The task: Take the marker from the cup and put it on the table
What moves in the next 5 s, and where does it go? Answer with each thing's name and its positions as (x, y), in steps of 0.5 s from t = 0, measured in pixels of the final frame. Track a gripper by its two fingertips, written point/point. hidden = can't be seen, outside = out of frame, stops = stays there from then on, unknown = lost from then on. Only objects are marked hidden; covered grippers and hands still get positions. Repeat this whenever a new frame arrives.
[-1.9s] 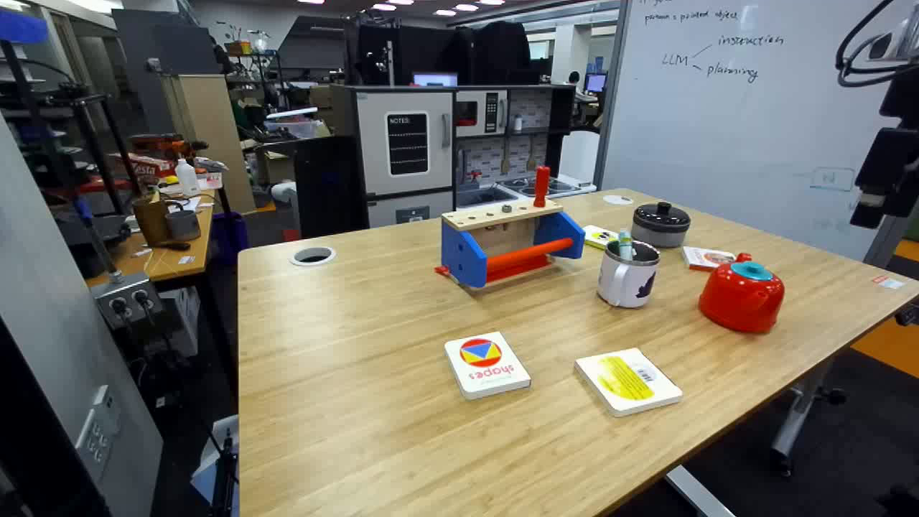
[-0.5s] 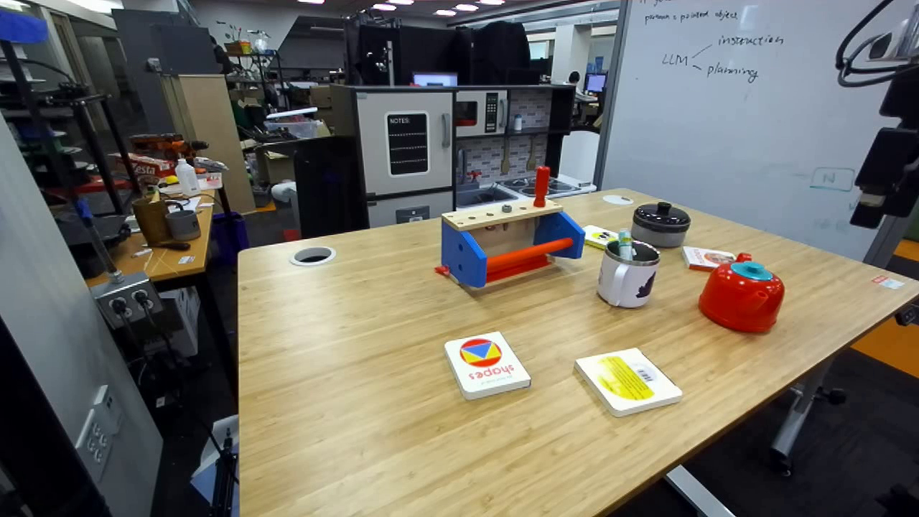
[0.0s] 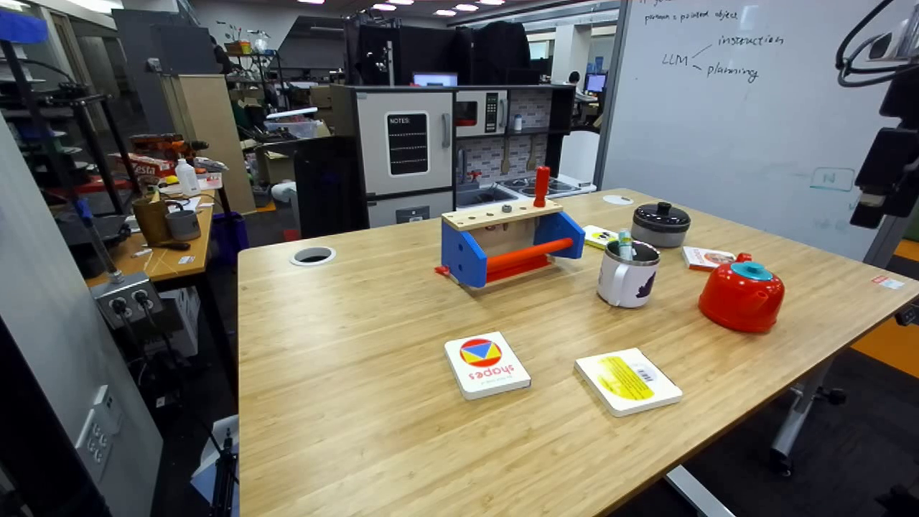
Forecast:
gripper: (891, 213)/(865, 224) (891, 213)/(865, 224) (891, 213)/(865, 224) (877, 204)/(850, 216) (819, 180)/(794, 194) (814, 179)/(790, 194) (814, 179)/(790, 194) (791, 184)/(770, 198) (757, 189)/(741, 204) (729, 178)/(711, 192) (716, 175)/(696, 188)

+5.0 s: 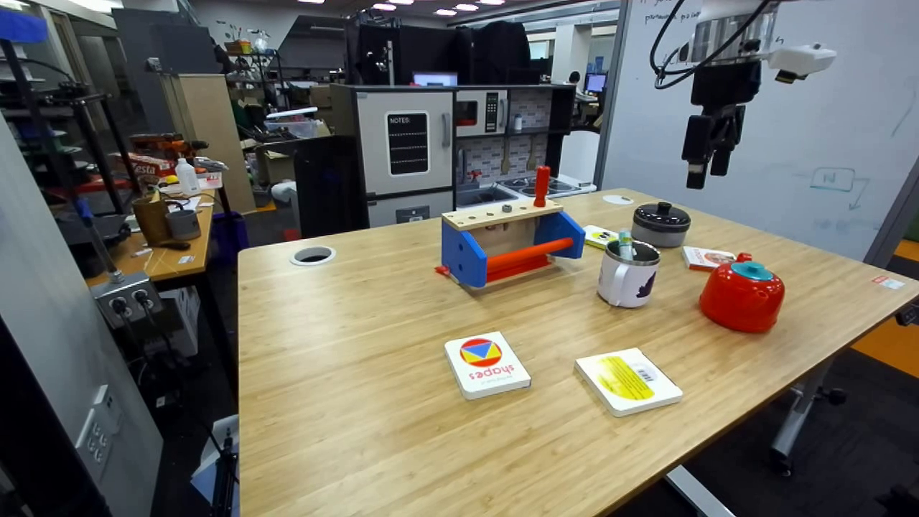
gripper: (716, 175)/(696, 188) (716, 175)/(697, 188) (701, 175)/(680, 188) (671, 192)/(647, 205) (657, 200)/(630, 210) (650, 200)/(625, 206) (657, 214)/(627, 222) (654, 211)/(624, 220) (654, 212)/(624, 220) (652, 215)/(607, 217) (650, 217)/(603, 218)

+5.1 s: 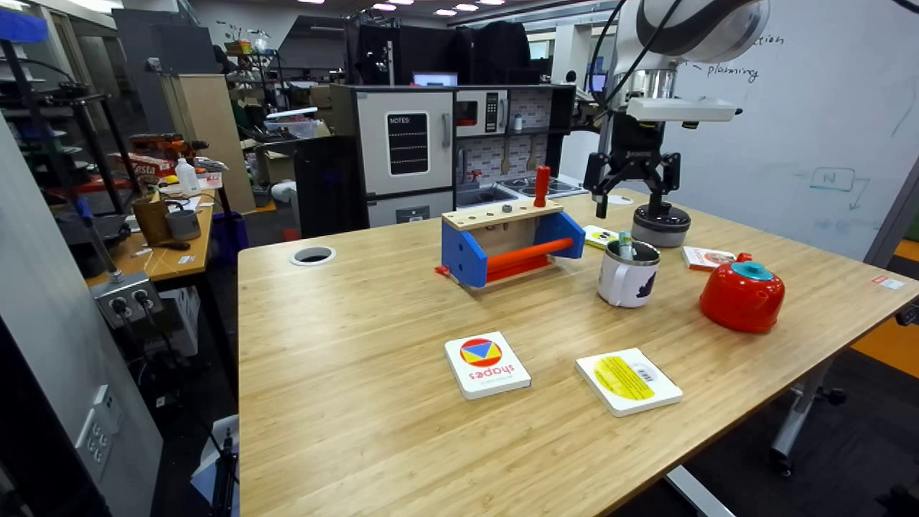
gripper: (651, 217)/(603, 218) (658, 218)/(611, 219) (638, 228)/(593, 230) (642, 225)/(597, 227) (645, 228)/(600, 231) (646, 231)/(601, 234) (647, 233)/(602, 236) (648, 233)/(603, 236) (643, 241)/(611, 244) (632, 242)/(621, 243) (632, 242)/(621, 243)

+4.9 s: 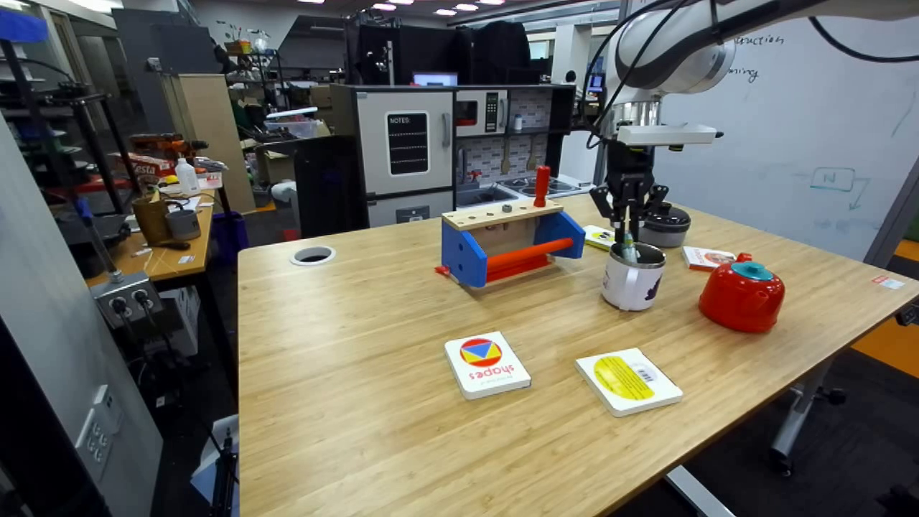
green and white marker: (632, 267) (632, 267) (633, 267) (634, 252) (638, 235) (645, 224) (654, 214) (664, 206) (695, 226) (710, 263) (706, 287)
gripper: (632, 242)/(621, 243) (632, 242)/(621, 243) (632, 243)/(622, 243) (633, 227)/(623, 228) (638, 209)/(627, 210) (644, 195)/(633, 196) (648, 176)/(638, 176) (663, 177)/(652, 178) (691, 191)/(681, 192) (699, 228)/(690, 230) (691, 247)/(682, 250)

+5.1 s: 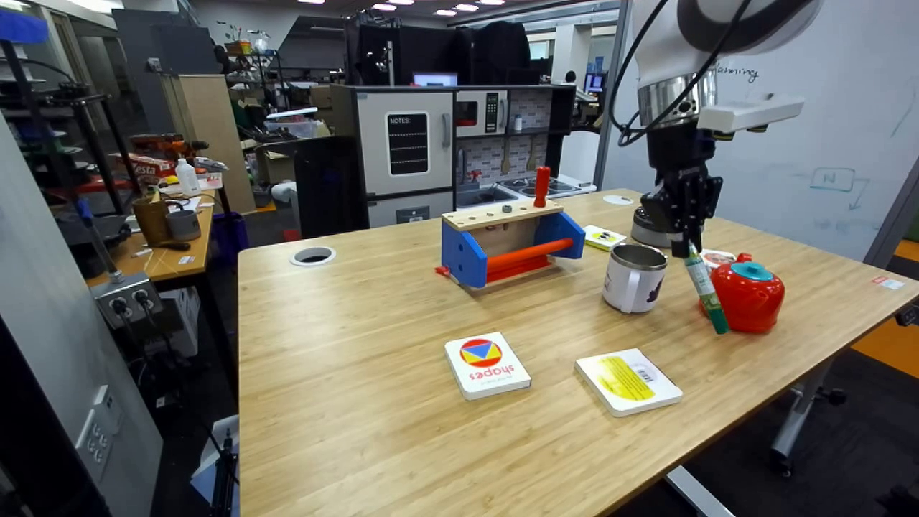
green and white marker: (705, 290) (691, 302) (678, 295) (672, 288) (667, 288) (660, 298) (653, 314) (652, 316) (646, 316) (643, 322) (639, 329)
gripper: (690, 252)/(681, 256) (675, 280)/(667, 285) (656, 262)/(649, 268) (653, 256)/(646, 262) (646, 256)/(639, 262) (642, 264)/(635, 271) (629, 283)/(624, 290) (627, 284)/(622, 291) (621, 285)/(615, 292) (618, 280)/(603, 300) (618, 265)/(593, 294)

